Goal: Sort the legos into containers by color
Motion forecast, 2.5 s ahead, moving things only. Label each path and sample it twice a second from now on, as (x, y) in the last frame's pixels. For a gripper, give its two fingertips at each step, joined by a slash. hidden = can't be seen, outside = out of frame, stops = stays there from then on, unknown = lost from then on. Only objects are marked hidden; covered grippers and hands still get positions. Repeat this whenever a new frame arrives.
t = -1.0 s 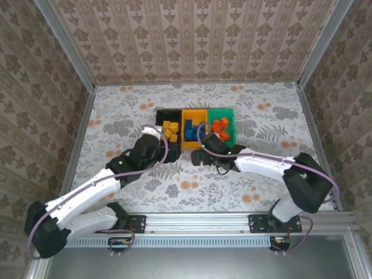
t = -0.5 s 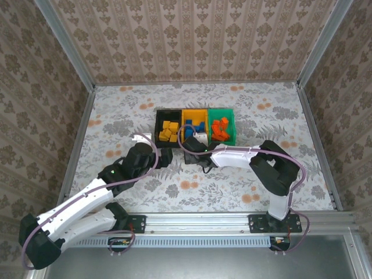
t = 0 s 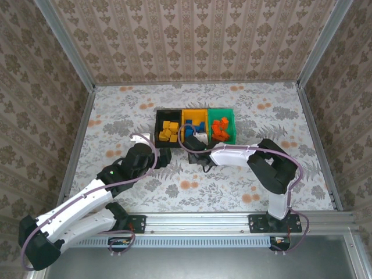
robot's left gripper: (145, 150)/(166, 150) (145, 150)/(166, 150) (145, 151)/(166, 151) (139, 142)/(162, 142) (106, 127)/(128, 125) (108, 138)/(128, 137)
robot's right gripper: (194, 156)/(206, 155) (202, 143)/(215, 142) (213, 125)/(228, 127) (216, 114)/(237, 117) (227, 120)/(248, 124) (249, 114)/(270, 121)

